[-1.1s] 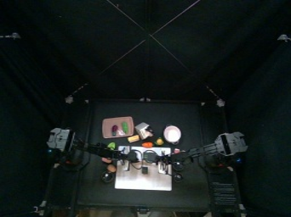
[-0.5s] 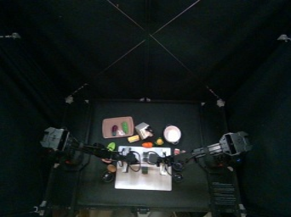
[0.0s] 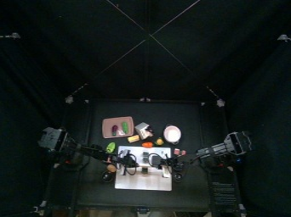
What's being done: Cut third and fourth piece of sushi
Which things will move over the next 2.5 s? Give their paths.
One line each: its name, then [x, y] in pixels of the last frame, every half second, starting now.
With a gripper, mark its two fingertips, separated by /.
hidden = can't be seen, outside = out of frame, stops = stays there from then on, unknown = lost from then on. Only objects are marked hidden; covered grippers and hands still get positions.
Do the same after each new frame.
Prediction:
robot's right gripper: [156, 166]/[156, 164] [155, 169]/[155, 167] [155, 170]/[155, 167] [155, 170]/[155, 168] [155, 171]/[155, 169] [155, 173]/[155, 171]

